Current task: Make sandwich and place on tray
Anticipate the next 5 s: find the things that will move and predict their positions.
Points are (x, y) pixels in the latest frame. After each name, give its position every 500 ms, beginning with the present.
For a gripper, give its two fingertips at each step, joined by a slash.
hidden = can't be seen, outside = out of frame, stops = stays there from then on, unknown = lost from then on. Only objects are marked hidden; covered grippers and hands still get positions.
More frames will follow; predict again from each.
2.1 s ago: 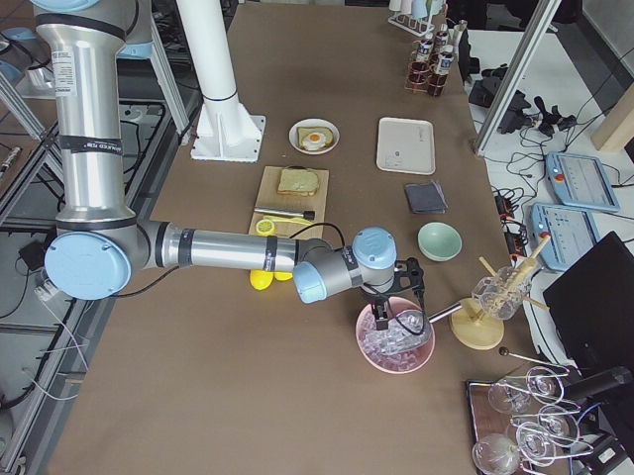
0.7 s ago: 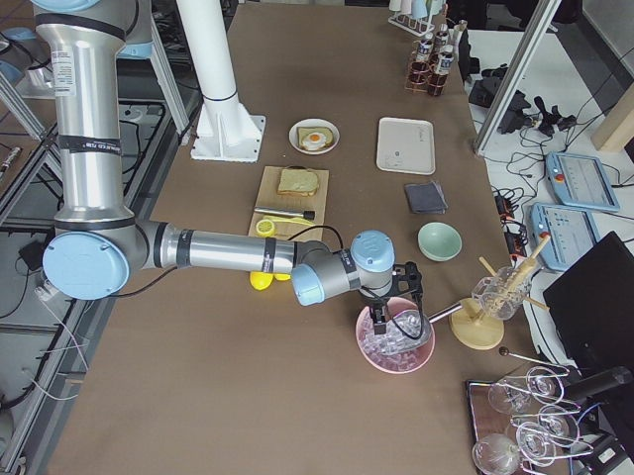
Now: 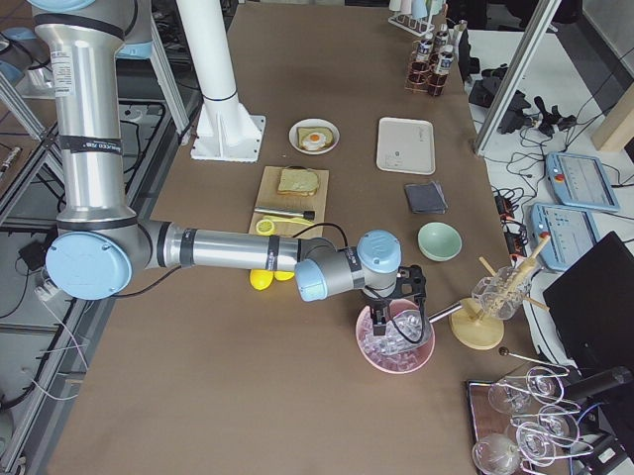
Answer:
robot's right gripper: (374, 296)/(377, 328) (375, 290)/(377, 323) (371, 293)/(372, 327) (352, 282)/(353, 315) (347, 235)/(348, 264) (333, 195)/(331, 221) (314, 173)/(310, 196) (297, 178)/(295, 197) (293, 181)/(290, 198) (292, 181)/(290, 195) (291, 188)/(291, 190)

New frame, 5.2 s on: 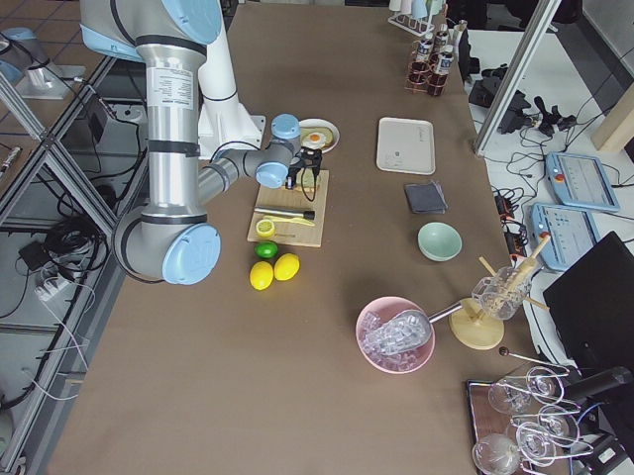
plain bread slice: (299, 179) (309, 164) (311, 139) (313, 130) (314, 131) (313, 132) (313, 132) (312, 132) hidden (311, 131) (311, 131)
robot's left gripper: outside outside outside outside outside outside outside outside (361, 21)/(362, 27) (352, 58)/(354, 63) (335, 87)/(336, 95)
robot's right gripper: (293, 184)/(293, 185) (308, 160)/(307, 161) (307, 132)/(307, 133) (303, 124)/(302, 125) (308, 129)/(308, 130) (306, 132)/(306, 133) (310, 131)/(309, 135) (319, 131)/(319, 139) (348, 135)/(346, 157) (364, 162)/(365, 184) (368, 185)/(369, 208)

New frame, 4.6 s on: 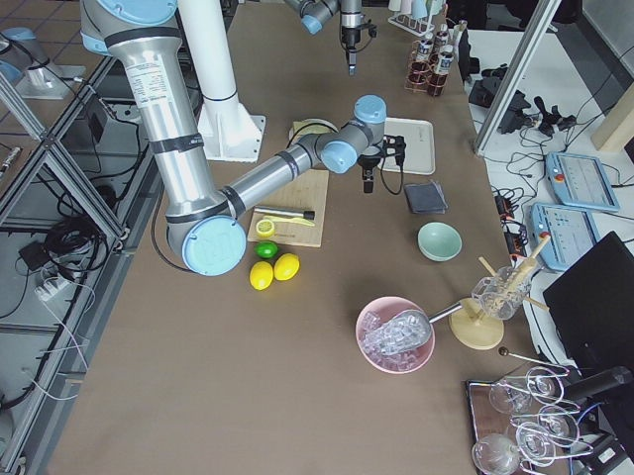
plain bread slice: (311, 131) (311, 131) (311, 131) (311, 131) (311, 131) (313, 130) (316, 130) (344, 129) (383, 127) (403, 130) (412, 135)
round white plate: (314, 137) (314, 137) (314, 137) (314, 137) (314, 137) (316, 136) (319, 135) (347, 134) (385, 132) (406, 135) (416, 140)
bread slice with fried egg: (315, 138) (315, 138) (315, 138) (315, 138) (315, 138) (317, 137) (319, 137) (347, 136) (386, 134) (407, 137) (416, 142)
robot's left gripper: (348, 67)/(350, 73) (329, 94)/(329, 102) (317, 108)/(317, 114) (316, 112)/(316, 116) (316, 116)/(316, 120) (315, 119)/(315, 122) (316, 119)/(316, 119) (337, 112)/(337, 112) (378, 112)/(378, 112) (406, 119)/(406, 119) (411, 120)/(411, 122)
robot's right gripper: (366, 168)/(367, 191) (369, 187)/(370, 211) (369, 191)/(371, 214) stops

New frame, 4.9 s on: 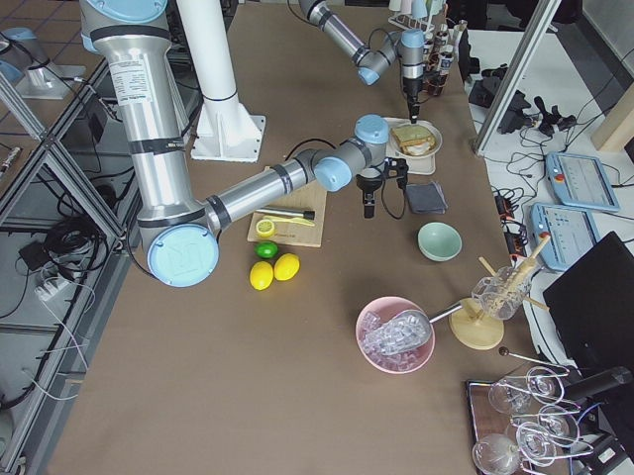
robot's left gripper: (411, 120)/(411, 121) (409, 102)/(413, 110) (398, 66)/(399, 76) (389, 27)/(385, 37) outside/(369, 4) outside stops
robot's right gripper: (367, 193)/(367, 216) (367, 195)/(368, 218) (371, 204)/(372, 227) (379, 231)/(384, 256) (372, 270)/(379, 299) (367, 280)/(374, 310) (368, 279)/(375, 309) stops

